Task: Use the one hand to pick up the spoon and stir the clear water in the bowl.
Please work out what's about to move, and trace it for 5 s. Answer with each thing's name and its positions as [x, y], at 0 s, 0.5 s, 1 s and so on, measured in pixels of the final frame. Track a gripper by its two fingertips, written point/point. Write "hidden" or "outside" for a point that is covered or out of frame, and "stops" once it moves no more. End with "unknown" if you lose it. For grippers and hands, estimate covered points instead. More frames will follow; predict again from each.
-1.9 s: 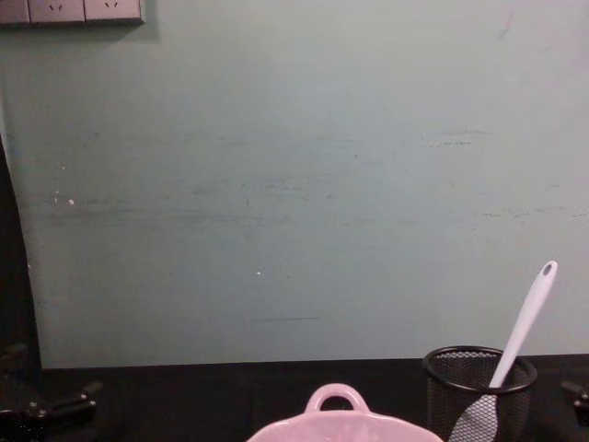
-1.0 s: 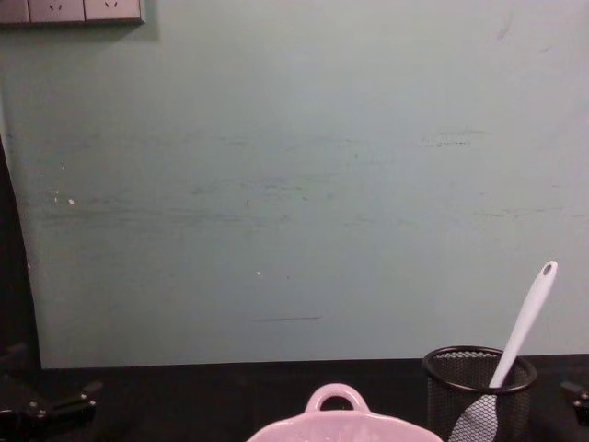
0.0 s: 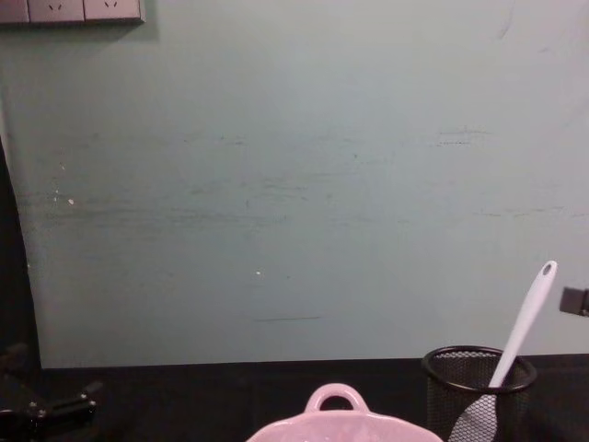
white spatula spoon: [501, 373] [501, 373] [501, 373] [501, 373] [501, 371] [500, 364] [500, 356] [481, 281] [458, 189] [413, 268] [367, 347]
robot's right gripper: [567, 300]/outside [527, 286]/[580, 324] [493, 281]/[548, 315] [491, 280]/[545, 313] [498, 285]/[535, 308] [515, 294]/[525, 300] [518, 291]/[525, 295] [520, 198]/[528, 200] [463, 96]/[470, 97] [367, 212]/[375, 210] [359, 299]/[367, 295]

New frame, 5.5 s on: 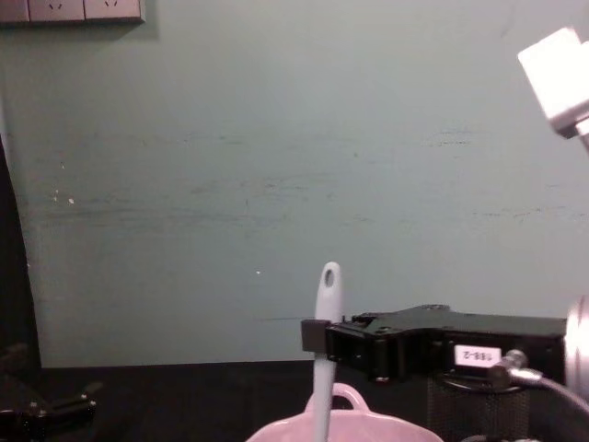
white spatula spoon: [321, 426] [330, 406] [355, 392] [368, 390] [332, 390] [296, 391] [315, 376] [362, 369] [353, 394] [299, 402] [291, 376]
robot's right gripper: [310, 333]/[318, 329] [288, 317]/[297, 315] [335, 297]/[345, 295] [364, 306]/[372, 303] [313, 330]/[322, 327] [268, 306]/[277, 304] [298, 287]/[307, 285] [361, 271]/[370, 269] [343, 300]/[352, 298] [278, 300]/[288, 298] [281, 284]/[291, 282]

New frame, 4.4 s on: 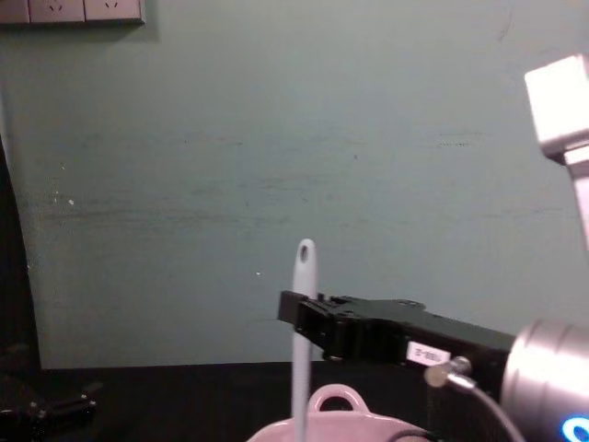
white spatula spoon: [300, 405] [292, 379] [339, 372] [369, 379] [318, 403] [292, 380] [340, 356] [375, 374] [367, 396] [355, 381] [344, 366]
robot's right gripper: [286, 303]/[295, 301] [273, 285]/[283, 284] [342, 268]/[352, 267] [364, 285]/[374, 283] [293, 304]/[303, 302] [270, 285]/[280, 284] [330, 264]/[340, 263] [379, 273]/[388, 271] [315, 315]/[325, 313] [267, 301]/[277, 300] [310, 277]/[320, 276]

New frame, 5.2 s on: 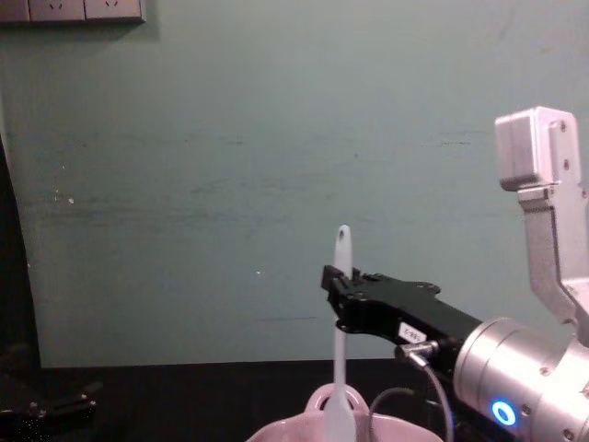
white spatula spoon: [340, 361] [385, 382] [353, 427] [296, 408] [323, 378] [362, 370] [395, 334] [442, 259] [472, 241] [491, 263] [493, 301]
robot's right gripper: [331, 274]/[341, 273] [376, 291]/[386, 290] [332, 330]/[341, 328] [280, 312]/[290, 311] [314, 283]/[324, 282] [359, 271]/[369, 269] [386, 238]/[396, 238] [448, 158]/[457, 160] [497, 139]/[505, 143] [512, 181]/[521, 185] [509, 247]/[518, 251]

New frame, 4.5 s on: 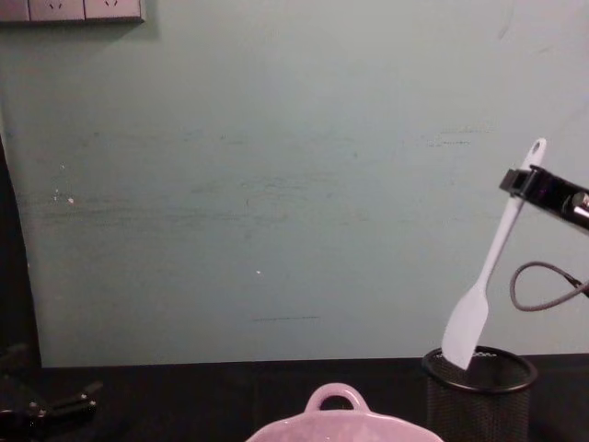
white spatula spoon: [491, 263] [493, 301] [495, 338] [497, 368] [499, 371] stops
robot's right gripper: [512, 181]/[521, 185] [509, 247]/[518, 251] [506, 277]/[515, 281] [516, 287]/[525, 292] [516, 296]/[525, 301] [504, 291]/[531, 305] [491, 281]/[548, 308] [511, 283]/[580, 310] [558, 294]/outside outside outside

